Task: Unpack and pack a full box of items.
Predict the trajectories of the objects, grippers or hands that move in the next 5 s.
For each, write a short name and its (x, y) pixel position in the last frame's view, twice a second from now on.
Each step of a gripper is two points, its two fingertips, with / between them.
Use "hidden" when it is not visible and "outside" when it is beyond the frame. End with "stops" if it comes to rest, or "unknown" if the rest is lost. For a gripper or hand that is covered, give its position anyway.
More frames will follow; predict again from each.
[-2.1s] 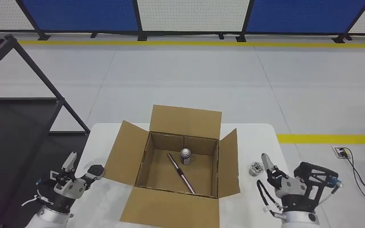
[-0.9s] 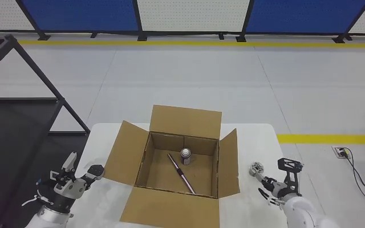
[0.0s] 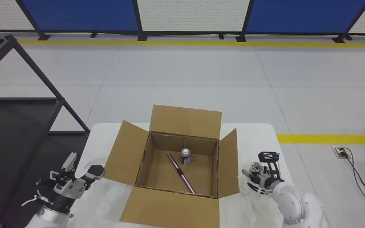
silver cylindrical metal part: (256, 169) (265, 164) (238, 162) (210, 160) (192, 161) (191, 164) (196, 178) (199, 186) stops
robot's left gripper: (101, 168)/(72, 153) (101, 168)/(72, 153) (101, 168)/(72, 153) (101, 168)/(72, 153) (101, 168)/(72, 153) (101, 168)/(72, 153) (101, 168)/(72, 153) (101, 168)/(72, 153) (93, 168)/(60, 154) (85, 170)/(47, 158) (92, 176)/(64, 160)
robot's right gripper: (241, 171)/(266, 171) (261, 162)/(270, 163) (255, 151)/(266, 149) (204, 159)/(215, 154) (187, 162)/(197, 160) (188, 162)/(191, 162) (191, 159)/(191, 159) (197, 156)/(198, 156) (204, 153)/(223, 151) (216, 161)/(240, 155) (235, 161)/(249, 164)

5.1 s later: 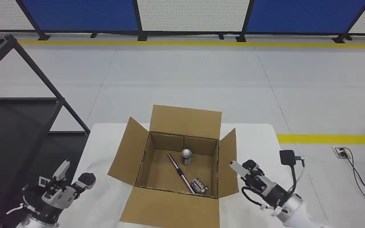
robot's left gripper: (93, 176)/(65, 161) (109, 169)/(83, 153) (126, 165)/(108, 148) (148, 170)/(145, 150) (152, 175)/(156, 155) (152, 174)/(154, 155) (134, 164)/(122, 146) (87, 173)/(63, 158) (99, 173)/(79, 156) (99, 165)/(79, 148) (98, 166)/(75, 150)
robot's right gripper: (231, 163)/(244, 164) (197, 163)/(213, 162) (189, 156)/(205, 159) (194, 163)/(208, 165) (191, 169)/(205, 166) (195, 174)/(207, 167) (211, 203)/(216, 183) (229, 178)/(234, 172) (237, 203)/(238, 194) outside/(224, 225) (226, 221)/(215, 205)

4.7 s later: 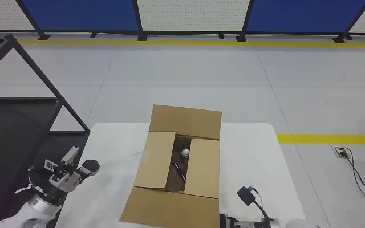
brown cardboard box: (179, 167) (180, 161) (180, 161) (180, 161) (180, 161) (181, 161) stops
robot's left gripper: (96, 163)/(74, 147) (97, 167)/(74, 152) (96, 171)/(72, 156) (95, 160)/(69, 145) (117, 170)/(113, 152) (136, 181)/(137, 163) (129, 174)/(126, 157) (110, 140)/(96, 120) (110, 141)/(97, 120) (121, 131)/(110, 106) (126, 122)/(126, 100)
robot's right gripper: outside/(216, 222) (223, 204)/(212, 191) (204, 179)/(201, 173) (195, 168)/(201, 166) (199, 169)/(205, 169) (201, 170)/(206, 169) (200, 169)/(205, 168) (203, 178)/(206, 175) (202, 181)/(207, 177) (207, 185)/(208, 179) (200, 179)/(204, 175)

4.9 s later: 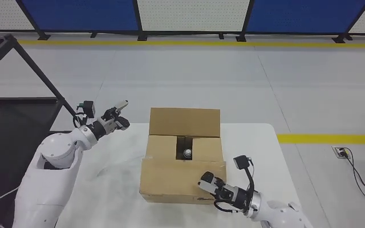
brown cardboard box: (184, 161) (184, 161) (184, 161) (184, 161) (184, 161) (184, 162) (184, 167) stops
robot's left gripper: (126, 122)/(126, 100) (126, 122)/(126, 100) (131, 121)/(138, 103) (144, 117)/(154, 105) (148, 114)/(156, 102) (150, 117)/(154, 107) (155, 126)/(150, 114) (158, 144)/(157, 137) (157, 146)/(157, 138) (153, 141)/(150, 132) (137, 124)/(114, 109)
robot's right gripper: (200, 183)/(203, 178) (200, 180)/(203, 176) (199, 180)/(202, 177) (203, 181)/(206, 177) (205, 181)/(208, 178) (206, 177)/(207, 176) (210, 171)/(210, 173) (212, 154)/(213, 165) (211, 146)/(212, 159) (210, 144)/(212, 159) (209, 143)/(211, 158)

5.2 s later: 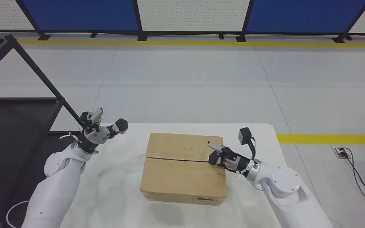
clear packing tape strip: (120, 165) (120, 165) (120, 165) (120, 165) (120, 165) (120, 161) (120, 157) (120, 152) (124, 147) (129, 142) (136, 139)
robot's left gripper: (128, 123)/(99, 108) (124, 124)/(94, 109) (113, 129)/(86, 119) (113, 158)/(96, 144) (119, 169)/(107, 155) (130, 179)/(116, 163) (128, 164)/(111, 148) (114, 147)/(85, 138) (120, 136)/(88, 128) (135, 135)/(106, 126) (147, 136)/(120, 127)

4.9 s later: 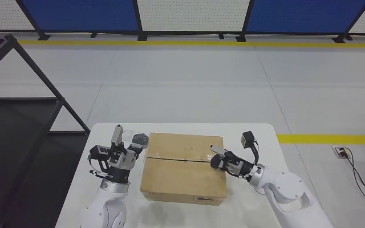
clear packing tape strip: (133, 139) (146, 139) (159, 139) (170, 148) (178, 162) (181, 167) stops
robot's left gripper: (144, 136)/(117, 126) (157, 138)/(134, 128) (169, 138)/(151, 127) (177, 139)/(162, 126) (179, 142)/(165, 131) (159, 145)/(140, 134) (147, 152)/(136, 133) (149, 153)/(143, 133) (151, 155)/(145, 135) stops
robot's right gripper: (212, 145)/(213, 160) (210, 146)/(212, 162) (210, 148)/(211, 163) (211, 148)/(212, 164) (212, 148)/(213, 163) (213, 149)/(214, 164) (209, 153)/(212, 166) (210, 153)/(212, 165) (209, 156)/(213, 165) (207, 170)/(211, 172) (183, 190)/(213, 171)

